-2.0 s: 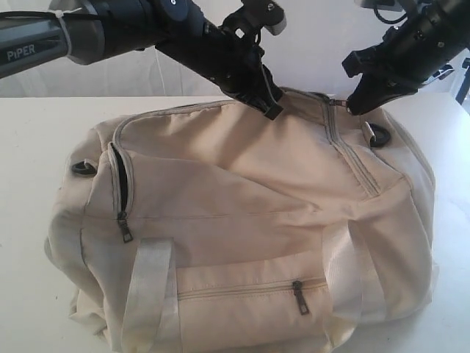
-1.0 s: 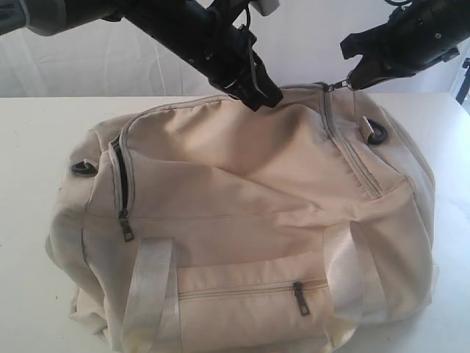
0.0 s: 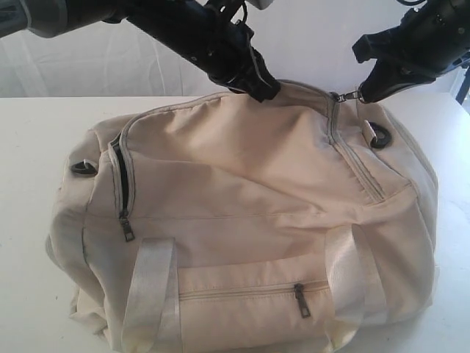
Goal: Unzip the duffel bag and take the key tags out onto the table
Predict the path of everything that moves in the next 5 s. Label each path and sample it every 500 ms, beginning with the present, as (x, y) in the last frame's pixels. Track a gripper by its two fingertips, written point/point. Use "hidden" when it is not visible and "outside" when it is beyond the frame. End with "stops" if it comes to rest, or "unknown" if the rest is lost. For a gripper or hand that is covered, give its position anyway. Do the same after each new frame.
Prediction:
robot's left gripper: (271, 88)/(275, 91) (268, 120)/(279, 130) (317, 72)/(330, 99) (318, 98)/(325, 116) (321, 104)/(323, 108) (309, 91)/(312, 94) (292, 76)/(295, 79) (290, 76)/(293, 79) (286, 80)/(289, 83) (250, 75)/(267, 98) (161, 48)/(172, 57)
robot's right gripper: (366, 99)/(367, 99) (359, 123)/(359, 123) (355, 140)/(356, 140) (355, 140)/(356, 140) (354, 140)/(355, 140) (357, 144)/(357, 144) (366, 140)/(367, 140) (399, 196)/(400, 196) (395, 215)/(409, 213) (396, 182)/(435, 176) (415, 189)/(457, 180)

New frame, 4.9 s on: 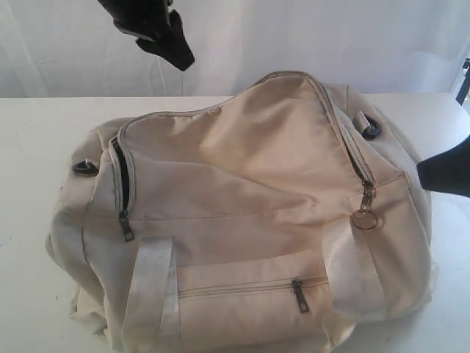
robot's left gripper: (177, 53)/(190, 66) (122, 111)/(124, 113) (63, 174)/(65, 176) (52, 246)/(54, 248) (59, 231)/(61, 233) (61, 225)/(63, 226) (61, 183)/(63, 184) (96, 133)/(98, 134) (144, 260)/(145, 262) (129, 335)/(130, 338) (126, 255)/(128, 258)
robot's right gripper: (416, 175)/(459, 166) (381, 149)/(419, 148) (304, 42)/(330, 39) (261, 98)/(281, 70) (254, 98)/(258, 92) (242, 36)/(243, 35) (309, 270)/(309, 268) outside (298, 266)/(327, 225) (303, 303)/(336, 277) (321, 242)/(359, 217)

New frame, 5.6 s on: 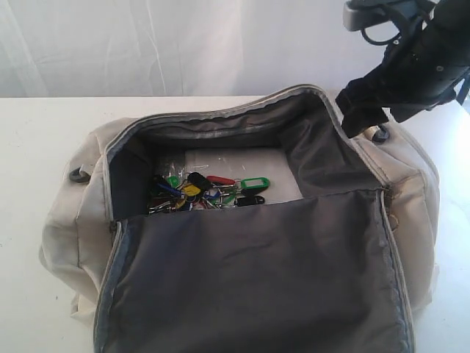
beige duffel bag: (242, 227) (242, 228) (243, 230) (272, 227) (303, 224) (302, 222) stops
ring of colorful key tags: (206, 196) (206, 196) (206, 196) (226, 192) (248, 188) (250, 188) (252, 188) (252, 188) (252, 188) (254, 191) (257, 192)
robot's left gripper: outside outside outside outside outside outside (93, 152)/(95, 154) (230, 142)/(232, 143) (244, 153)/(247, 161) (256, 164)/(270, 210) (260, 183)/(268, 213)
robot's right gripper: (344, 132)/(388, 119) (344, 153)/(390, 141) (369, 166)/(375, 164) (432, 138)/(440, 137) outside (449, 123)/(469, 122) (409, 56)/(450, 64) (410, 164)/(410, 164) (406, 167)/(406, 167) stops

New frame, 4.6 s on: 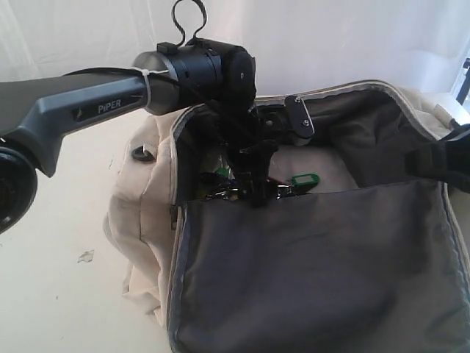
ring of colorful key tags: (255, 191) (257, 193) (271, 186) (272, 164) (217, 122) (84, 46) (70, 187) (78, 217) (79, 225) stops
robot's left gripper: (259, 164)/(273, 210) (260, 189)/(265, 209) (271, 162)/(274, 171) (273, 117)/(277, 126) (214, 68)/(219, 75) outside (38, 138)/(45, 141) (84, 197)/(89, 199) (64, 203)/(87, 215) (17, 122)/(38, 129) outside
robot's right gripper: (406, 164)/(406, 164) (406, 164)/(406, 164) (406, 163)/(406, 163) (406, 162)/(406, 162) (406, 162)/(406, 162) (407, 163)/(407, 163) (408, 163)/(408, 163) (408, 162)/(408, 162) (408, 162)/(408, 162) (415, 147)/(415, 147) (426, 127)/(426, 127)

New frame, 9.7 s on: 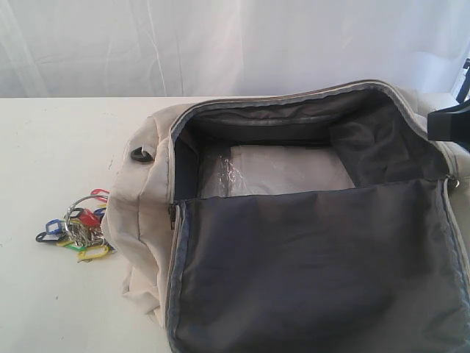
robot's right gripper: (427, 125)/(427, 125) (427, 125)/(427, 125) (435, 131)/(435, 131) outside outside outside outside outside stops

